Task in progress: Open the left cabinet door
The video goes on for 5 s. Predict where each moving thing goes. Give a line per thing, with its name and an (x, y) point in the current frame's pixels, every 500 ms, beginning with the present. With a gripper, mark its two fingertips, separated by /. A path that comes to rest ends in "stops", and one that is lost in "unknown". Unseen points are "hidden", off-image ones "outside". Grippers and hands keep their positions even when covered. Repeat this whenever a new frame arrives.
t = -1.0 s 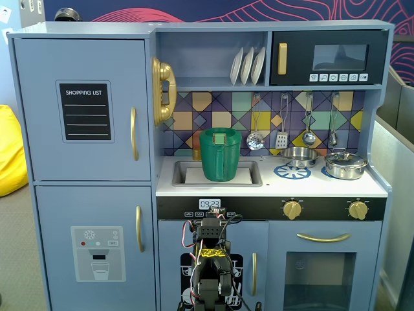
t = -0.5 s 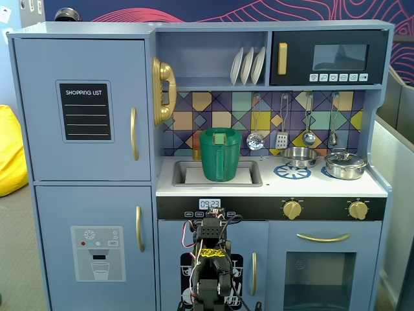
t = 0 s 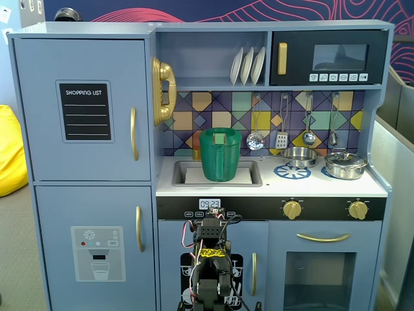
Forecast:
blue door with shopping list: (86, 110) (86, 110) (86, 110) (86, 111) (85, 111) (83, 113) (79, 115) (79, 115) (79, 115) (69, 121) (59, 123)
gripper: (219, 277)/(218, 277) (203, 234)/(203, 234) (162, 170)/(154, 173) (147, 145)/(134, 149) (134, 136)/(122, 140) (102, 141)/(95, 148) (100, 145)/(94, 152) (140, 140)/(135, 145) (162, 142)/(157, 146) (114, 157)/(110, 162) (98, 164)/(95, 168)

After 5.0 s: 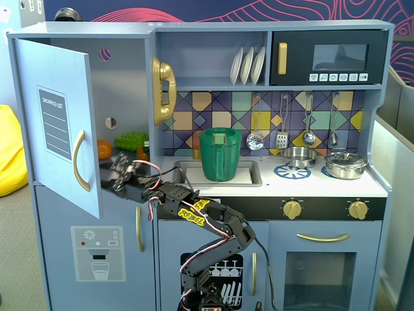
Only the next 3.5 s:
gripper: (98, 164)/(95, 168) (208, 188)/(203, 190) (224, 264)/(219, 264) (217, 278)/(217, 278) stops

